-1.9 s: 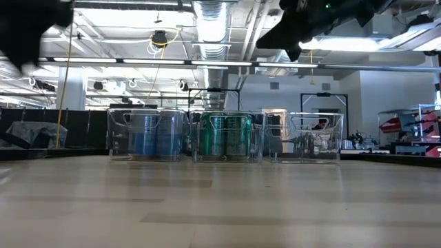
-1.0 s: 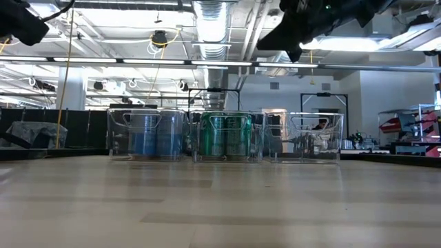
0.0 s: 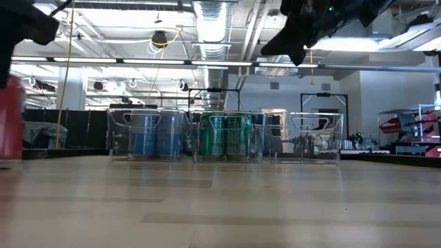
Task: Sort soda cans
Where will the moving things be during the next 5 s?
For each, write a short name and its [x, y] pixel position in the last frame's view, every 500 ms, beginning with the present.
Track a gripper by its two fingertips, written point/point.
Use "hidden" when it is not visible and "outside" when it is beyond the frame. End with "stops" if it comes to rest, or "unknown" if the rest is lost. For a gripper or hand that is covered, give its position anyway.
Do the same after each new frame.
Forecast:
red Fanta can: [0, 122] [84, 123] [173, 124] [223, 125] [235, 126] [235, 126] [226, 126] [228, 126] [233, 126] [238, 126] [263, 94]
robot's left gripper: outside [70, 115]/[85, 102] [176, 109]/[189, 99] [221, 106]/[234, 99] [232, 105]/[245, 95] [211, 86]/[215, 77] [188, 109]/[191, 110] [205, 114]/[210, 114] [214, 111]/[222, 109] [219, 108]/[229, 106] [213, 95]/[227, 98]
robot's right gripper: [261, 52]/[261, 53] [273, 67]/[273, 68] [301, 72]/[300, 73] [318, 56]/[317, 57] [311, 74]/[307, 79] [274, 57]/[264, 74] [239, 89]/[233, 101] [226, 83]/[221, 99] [230, 88]/[224, 105] [236, 95]/[230, 108] [274, 43]/[263, 62]

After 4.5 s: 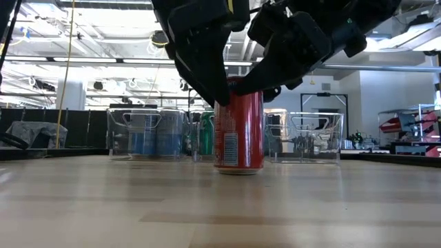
red Fanta can: [238, 126] [263, 94] [287, 61] [296, 63] [292, 86] [289, 107] [294, 125] [289, 124] [282, 129] [276, 134] [276, 136]
robot's left gripper: [219, 108]/[229, 106] [213, 95]/[227, 98] [212, 89]/[226, 93] [218, 89]/[235, 93] [223, 70]/[247, 72] [194, 90]/[219, 96] [181, 108]/[203, 119] [185, 123]/[203, 138] [162, 147]/[176, 164] [152, 154]/[165, 172] [154, 152]/[170, 167]
robot's right gripper: [236, 95]/[230, 108] [274, 43]/[263, 62] [296, 3]/[293, 21] [290, 41]/[294, 51] [280, 75]/[287, 81] [279, 92]/[287, 96] [283, 107]/[291, 111] [279, 105]/[288, 110] [263, 120]/[272, 124] [259, 118]/[269, 122] [259, 110]/[272, 115]

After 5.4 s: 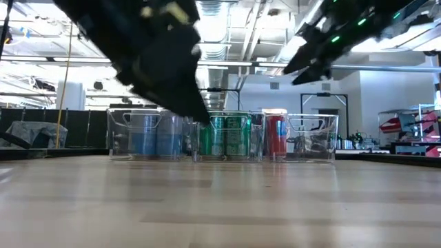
red Fanta can: hidden hidden hidden hidden hidden [440, 125] [409, 90] [347, 65] [314, 89] [299, 123] [297, 135]
robot's left gripper: [186, 116]/[209, 122] [284, 57]/[317, 25] [288, 74]/[314, 51] [286, 85]/[308, 64] [287, 83]/[310, 61] [281, 88]/[304, 71] [243, 123]/[264, 122] [232, 135]/[254, 135] [225, 141]/[247, 142] [224, 141]/[247, 141] [218, 141]/[243, 141]
robot's right gripper: [280, 73]/[290, 84] [402, 35]/[386, 70] outside outside outside outside [429, 68]/[421, 82] [349, 37]/[353, 48] [309, 75]/[320, 78] [291, 111]/[302, 113] [289, 124]/[301, 125]

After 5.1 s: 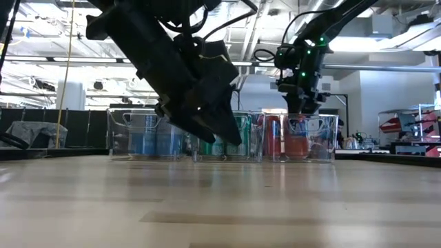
robot's left gripper: [215, 142]/[239, 144] [223, 133]/[248, 133] [222, 122]/[247, 123] [256, 88]/[283, 82] [341, 72]/[370, 37] [426, 107]/outside [424, 123]/outside [413, 141]/outside [403, 140]/[430, 138] [398, 146]/[424, 145] [388, 156]/[413, 157]
robot's right gripper: [289, 124]/[301, 125] [290, 120]/[305, 122] [303, 73]/[317, 80] [373, 39]/[377, 59] [389, 66]/[387, 82] outside outside outside outside outside outside

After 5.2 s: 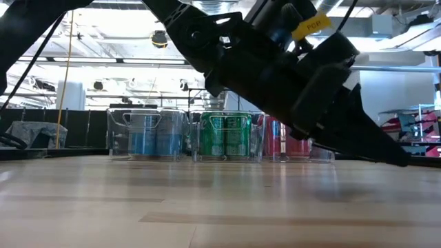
red Fanta can: hidden hidden hidden [411, 130] [389, 115] [353, 88] [321, 70] [305, 82] [290, 109] [278, 134] [277, 134]
robot's left gripper: [382, 159]/[409, 161] [362, 175]/[390, 182] [331, 133]/[354, 133] [232, 93]/[243, 93] [216, 78]/[227, 71] [211, 86]/[220, 83] [209, 91]/[220, 87] [208, 94]/[221, 90] [201, 104]/[212, 103] [194, 109]/[206, 110] [181, 107]/[192, 111]
robot's right gripper: outside outside outside [401, 105]/[404, 114] [356, 111]/[361, 116] [313, 59]/[321, 75] [310, 46]/[322, 60] [298, 66]/[313, 72] [269, 98]/[284, 101] [263, 121]/[279, 123] [263, 100]/[282, 104]

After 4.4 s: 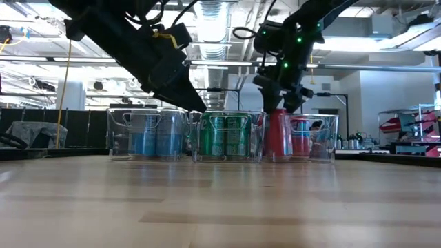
robot's left gripper: [194, 109]/[206, 110] [188, 110]/[199, 114] [107, 87]/[105, 76] outside outside outside outside outside outside outside outside
robot's right gripper: [264, 120]/[280, 122] [262, 109]/[281, 112] [262, 38]/[277, 54] outside/[281, 8] outside/[279, 8] outside/[270, 18] [244, 36]/[256, 59] [239, 49]/[253, 67] stops

